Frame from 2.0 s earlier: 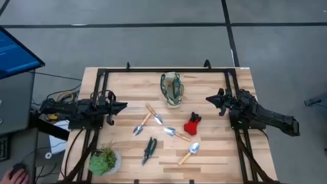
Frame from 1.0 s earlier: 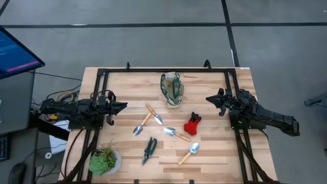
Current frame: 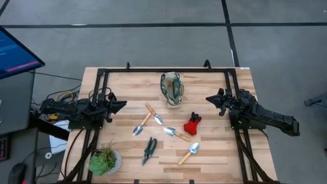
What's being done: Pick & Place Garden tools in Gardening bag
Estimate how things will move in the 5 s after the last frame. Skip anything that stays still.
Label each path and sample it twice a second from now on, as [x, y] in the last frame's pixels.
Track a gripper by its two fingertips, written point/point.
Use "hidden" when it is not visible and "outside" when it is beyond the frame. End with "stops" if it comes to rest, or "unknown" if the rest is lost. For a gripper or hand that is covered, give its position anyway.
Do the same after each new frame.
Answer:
red and black glove: [192, 124] [192, 124] [192, 124] [192, 124] [192, 124] [192, 125] [193, 125] [185, 108] [176, 92] [174, 86] [172, 89]
robot's right gripper: [206, 98]/[206, 98] [207, 96]/[207, 96] [210, 96]/[209, 95] [202, 114]/[205, 113] [190, 124]/[198, 122] [187, 123]/[197, 123] [192, 123]/[194, 123] [181, 96]/[182, 95] [167, 79]/[168, 78] [170, 81]/[172, 80] [168, 84]/[175, 80]

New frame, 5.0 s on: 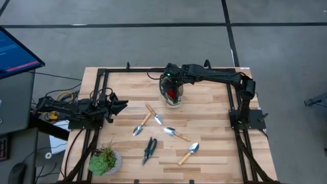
robot's left gripper: [128, 103]/[127, 104] [127, 102]/[126, 103] [137, 98]/[138, 100] [149, 109]/[150, 109] [148, 97]/[149, 98] [143, 102]/[144, 102] [143, 109]/[145, 108] [143, 105]/[144, 105] [136, 96]/[136, 96] [134, 96]/[134, 96] [127, 93]/[127, 93]
robot's right gripper: [168, 84]/[175, 80] [177, 86]/[184, 81] [194, 92]/[202, 86] [196, 96]/[203, 90] [196, 97]/[204, 90] [196, 97]/[204, 91] [195, 97]/[204, 91] [170, 107]/[177, 100] [151, 114]/[157, 107] [144, 109]/[149, 101] [147, 111]/[151, 103]

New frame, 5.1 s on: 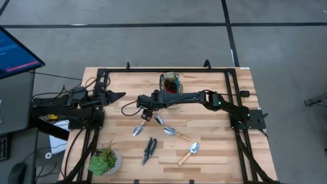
canvas gardening bag with green trim: [171, 89] [171, 89] [168, 89] [169, 87] [172, 86] [174, 85] [174, 85] [173, 85] [168, 86] [159, 91] [159, 91]
robot's left gripper: [125, 93]/[125, 94] [118, 92]/[118, 92] [118, 92]/[118, 93] [118, 92]/[118, 93] [118, 92]/[119, 93] [120, 93]/[120, 93] [127, 97]/[127, 98] [127, 97]/[128, 98] [127, 96]/[128, 97] [128, 92]/[128, 92] [129, 92]/[130, 93]
robot's right gripper: [147, 110]/[151, 102] [146, 107]/[150, 99] [149, 111]/[153, 103] [151, 108]/[153, 105] [149, 104]/[149, 104] [164, 88]/[165, 85] [185, 85]/[189, 78] [196, 94]/[200, 90] [176, 99]/[180, 97] [177, 84]/[181, 81] [161, 82]/[166, 77]

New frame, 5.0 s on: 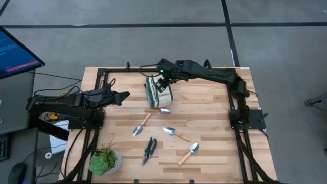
red and black glove: hidden hidden hidden hidden [159, 93] [156, 83] [156, 81] [156, 80] [155, 82] stops
canvas gardening bag with green trim: [159, 91] [161, 91] [162, 91] [163, 91] [163, 90] [160, 81] [160, 80] [160, 78] [158, 80] stops
robot's left gripper: [129, 92]/[130, 93] [125, 90]/[126, 90] [124, 89]/[125, 90] [124, 90]/[125, 90] [124, 90]/[125, 90] [125, 90]/[125, 91] [125, 90]/[125, 91] [124, 90]/[125, 90] [125, 88]/[126, 88] [137, 92]/[137, 92] [145, 86]/[145, 86]
robot's right gripper: [161, 82]/[166, 77] [156, 91]/[160, 86] [154, 91]/[159, 85] [166, 87]/[167, 86] [169, 82]/[169, 82] [168, 76]/[168, 76] [164, 78]/[164, 78] [173, 71]/[173, 71] [169, 79]/[169, 79] stops

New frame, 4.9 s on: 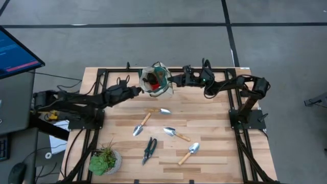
red and black glove: [153, 81] [155, 84] [158, 87] [158, 89] [156, 90] [156, 90] [156, 89] hidden hidden [154, 89] [156, 87]
canvas gardening bag with green trim: [156, 80] [158, 83] [160, 86] [160, 88] [159, 88] [159, 88] [159, 88] [154, 90] [151, 92] [158, 87] [160, 86]
robot's left gripper: [144, 87]/[144, 87] [145, 81]/[145, 81] [146, 83]/[146, 83] [146, 83]/[146, 83] [143, 90]/[143, 90] [143, 90]/[143, 90] [147, 87]/[147, 87] [139, 91]/[139, 91] [140, 91]/[140, 91] [137, 88]/[137, 88] [139, 91]/[139, 91]
robot's right gripper: [167, 78]/[167, 78] [167, 82]/[167, 82] [168, 86]/[168, 86] [172, 83]/[174, 84] [181, 82]/[184, 81] [164, 88]/[166, 87] [171, 90]/[171, 90] [170, 87]/[170, 87] [155, 87]/[155, 87] [166, 87]/[166, 87] [168, 90]/[168, 90]

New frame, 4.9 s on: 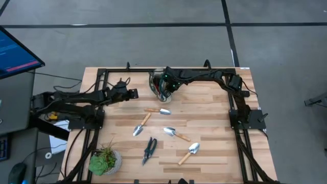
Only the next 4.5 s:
red and black glove: [157, 87] [155, 87] [157, 87] [161, 86] hidden [170, 83] stops
canvas gardening bag with green trim: [161, 86] [158, 86] [159, 86] [164, 86] [171, 87] stops
robot's left gripper: [137, 92]/[137, 92] [143, 89]/[143, 89] [151, 80]/[151, 80] [156, 81]/[156, 81] [157, 84]/[157, 84] [156, 87]/[156, 87] [149, 83]/[149, 83] [139, 103]/[141, 107] [133, 113]/[134, 117] [132, 114]/[134, 118]
robot's right gripper: [168, 90]/[168, 90] [165, 91]/[165, 91] [167, 84]/[167, 84] [165, 79]/[165, 79] [176, 85]/[176, 85] [178, 86]/[178, 86] [180, 79]/[180, 78] [191, 97]/[194, 92] [193, 122]/[198, 116] [189, 154]/[187, 146]

